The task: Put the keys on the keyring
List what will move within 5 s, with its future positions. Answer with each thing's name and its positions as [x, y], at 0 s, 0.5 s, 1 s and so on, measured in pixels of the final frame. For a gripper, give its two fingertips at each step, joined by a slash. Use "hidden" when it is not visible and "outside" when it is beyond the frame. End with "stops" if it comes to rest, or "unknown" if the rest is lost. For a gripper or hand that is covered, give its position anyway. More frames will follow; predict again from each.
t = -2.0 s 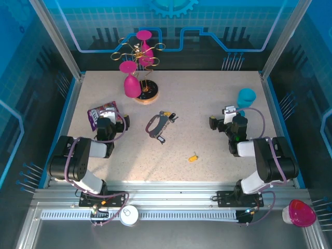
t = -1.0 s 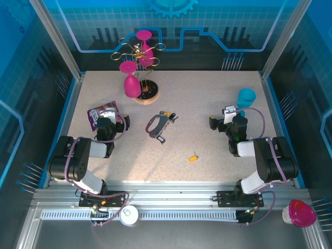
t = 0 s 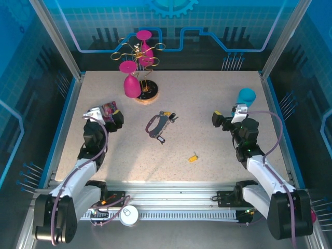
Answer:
metal keyring holder with keys: [159, 126] [159, 126] [159, 126] [159, 126] [159, 126] [159, 126] [159, 127] [162, 129] [165, 131] [165, 134] [163, 136]
robot's left gripper: [100, 115]/[117, 111] [121, 133]/[134, 127] [143, 136]/[151, 129] [149, 136]/[154, 131] [151, 136]/[155, 132] [151, 137]/[153, 135] [153, 135]/[153, 135] [161, 132]/[161, 132] [168, 137]/[168, 137] [161, 149]/[161, 149] [159, 148]/[159, 148]
robot's right gripper: [216, 111]/[234, 110] [190, 130]/[206, 124] [194, 136]/[211, 132] [197, 136]/[214, 134] [198, 138]/[214, 135] [198, 138]/[214, 135] [198, 138]/[214, 135] [190, 142]/[204, 136] [181, 139]/[188, 136] [179, 137]/[186, 135] [172, 143]/[176, 133]

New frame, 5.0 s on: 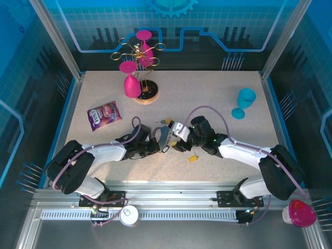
robot's left gripper: [159, 148]/[159, 148] [160, 146]/[160, 146] [159, 147]/[159, 146] [159, 146]/[159, 146] [159, 146]/[159, 146] [158, 146]/[158, 146] [154, 147]/[159, 144] [144, 136]/[153, 136] [156, 138]/[160, 142] [165, 139]/[167, 142] [166, 140]/[167, 142]
robot's right gripper: [172, 143]/[176, 133] [173, 151]/[172, 144] [168, 147]/[167, 143] [167, 148]/[167, 144] [167, 146]/[166, 143] [165, 145]/[165, 143] [165, 144]/[165, 144] [168, 144]/[168, 144] [170, 143]/[170, 143] stops

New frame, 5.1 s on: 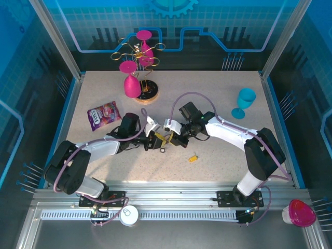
metal keyring holder with keys: [164, 141] [163, 142] [164, 142] [164, 142] [166, 142] [168, 144] [170, 147] [169, 147] stops
robot's right gripper: [170, 142]/[170, 142] [170, 142]/[170, 142] [169, 142]/[169, 142] [168, 140]/[168, 140] [168, 141]/[169, 136] [177, 148]/[178, 142] [174, 145]/[174, 140] [176, 139]/[177, 137] [194, 150]/[197, 149] [196, 156]/[201, 155] [195, 155]/[199, 154]

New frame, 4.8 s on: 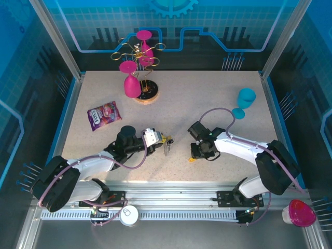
key with yellow tag: [193, 158] [193, 158] [193, 158] [193, 157] [187, 149] [179, 143] [173, 143] [170, 143] stops
robot's right gripper: [195, 155]/[200, 155] [196, 155]/[200, 155] [197, 156]/[199, 156] [197, 156]/[198, 156] [190, 142]/[191, 142] [179, 137]/[179, 137] [173, 139]/[173, 139] [169, 140]/[169, 139] stops

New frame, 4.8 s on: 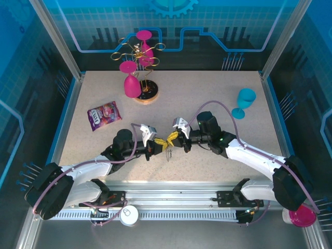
key with yellow tag: [169, 143] [169, 142] [169, 142] [170, 142] [171, 143] [171, 148] [171, 149] [172, 150] [172, 151] [172, 151] [169, 152]
robot's left gripper: [167, 144]/[167, 144] [167, 144]/[167, 144] [166, 144]/[166, 144] [166, 144]/[166, 144] [168, 145]/[168, 145] [167, 144]/[167, 144] [171, 147]/[171, 147] [171, 148]/[171, 148] stops
robot's right gripper: [169, 139]/[169, 139] [169, 139]/[169, 139] [169, 139]/[169, 139] [170, 138]/[170, 138] [171, 137]/[171, 137] [177, 137]/[181, 130] [176, 147]/[176, 141] [173, 149]/[173, 145] [173, 149]/[173, 148] stops

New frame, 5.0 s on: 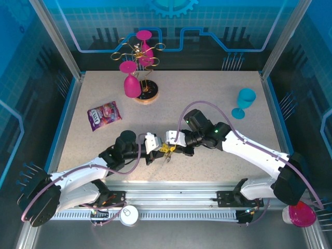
robot's right gripper: [171, 149]/[171, 149] [176, 151]/[176, 144] [174, 148]/[174, 147] [174, 151]/[174, 146] [171, 148]/[171, 144] [171, 148]/[171, 147] [171, 148]/[171, 148] [174, 151]/[174, 144] [172, 149]/[172, 144] [174, 149]/[174, 144] [174, 149]/[174, 149]

